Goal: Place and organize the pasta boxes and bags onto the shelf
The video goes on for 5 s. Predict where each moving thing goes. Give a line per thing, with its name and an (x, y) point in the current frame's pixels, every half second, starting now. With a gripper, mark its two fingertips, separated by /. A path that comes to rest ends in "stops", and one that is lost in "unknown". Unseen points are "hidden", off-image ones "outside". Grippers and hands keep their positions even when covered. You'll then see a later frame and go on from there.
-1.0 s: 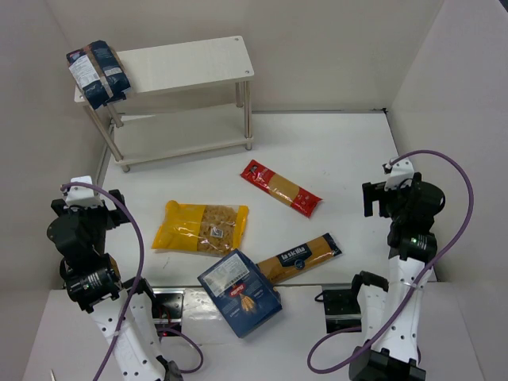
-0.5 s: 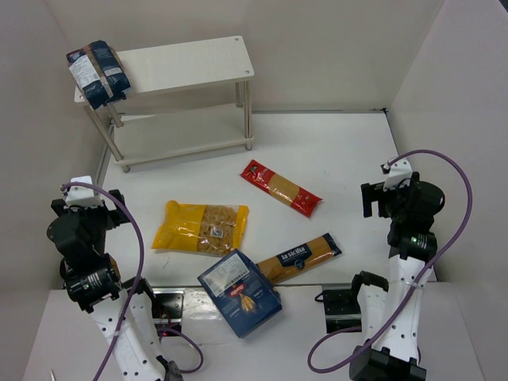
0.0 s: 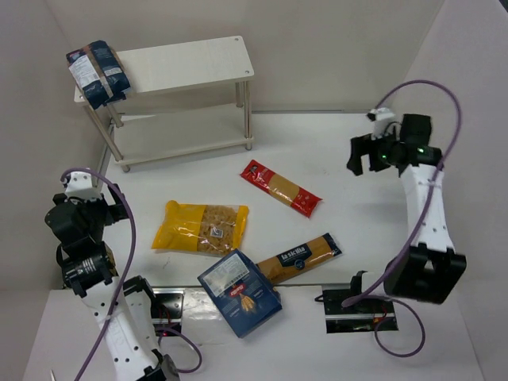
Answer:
red spaghetti bag: (281, 189) (281, 189) (281, 189) (281, 189) (281, 189) (275, 184) (274, 189) (260, 195) (255, 190) (239, 165) (236, 151)
robot's left gripper: (89, 200)/(122, 194) (89, 200)/(122, 194) (89, 200)/(123, 194) (87, 201)/(121, 194) (87, 201)/(121, 194) (86, 201)/(120, 194) (86, 201)/(120, 195) (85, 201)/(120, 195) (85, 201)/(120, 195) (82, 203)/(117, 195) (78, 204)/(113, 195)
robot's right gripper: (348, 166)/(372, 158) (310, 207)/(327, 188) (304, 217)/(312, 197) (297, 211)/(305, 191) (293, 209)/(301, 189) (289, 195)/(292, 189) (287, 198)/(291, 191) (274, 204)/(277, 196) (265, 194)/(269, 187) (248, 174)/(254, 167) (240, 159)/(247, 154)

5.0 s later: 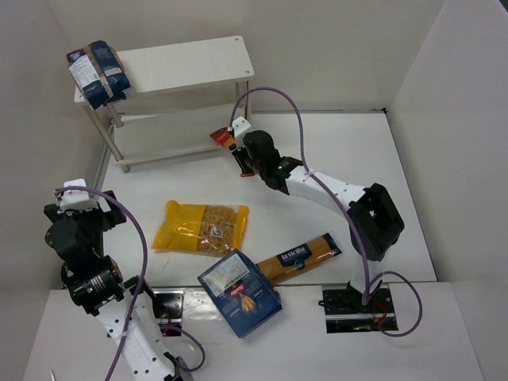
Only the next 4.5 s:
red spaghetti bag: (236, 151) (225, 137) (217, 132) stops
robot's right gripper: (239, 158)/(247, 153) (227, 140)/(235, 136) (218, 140)/(226, 136) (217, 137)/(225, 134) (218, 136)/(225, 133) (210, 134)/(233, 127) (200, 152)/(221, 138) (236, 210)/(250, 187) (310, 187)/(335, 175) (344, 185)/(371, 182)

